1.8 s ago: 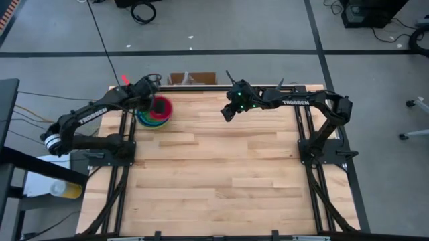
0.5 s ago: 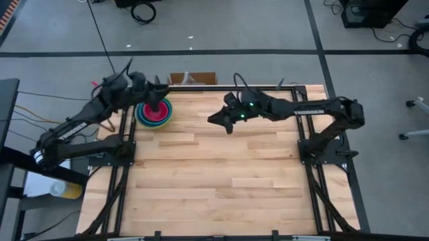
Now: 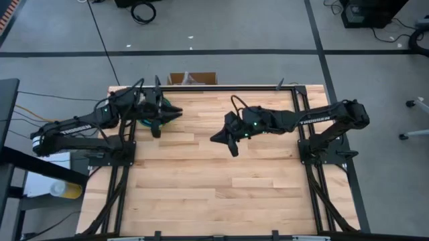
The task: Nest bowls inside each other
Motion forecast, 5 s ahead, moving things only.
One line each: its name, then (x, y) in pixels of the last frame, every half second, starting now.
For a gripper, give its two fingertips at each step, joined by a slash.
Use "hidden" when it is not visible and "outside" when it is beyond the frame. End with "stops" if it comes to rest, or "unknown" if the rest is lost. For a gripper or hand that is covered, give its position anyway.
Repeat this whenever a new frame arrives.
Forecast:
robot's left gripper: (182, 110)/(182, 114) (176, 128)/(176, 128) (179, 127)/(179, 128) (176, 128)/(176, 128) (173, 128)/(173, 129) (173, 128)/(173, 129) (173, 133)/(173, 134) (172, 127)/(172, 127) stops
robot's right gripper: (211, 140)/(211, 139) (233, 135)/(233, 135) (255, 129)/(255, 129) (270, 130)/(270, 130) (280, 131)/(280, 131) (277, 132)/(277, 132) (276, 131)/(276, 130) (275, 131)/(275, 131) (275, 131)/(275, 131) (270, 136)/(270, 136) (268, 138)/(268, 138)

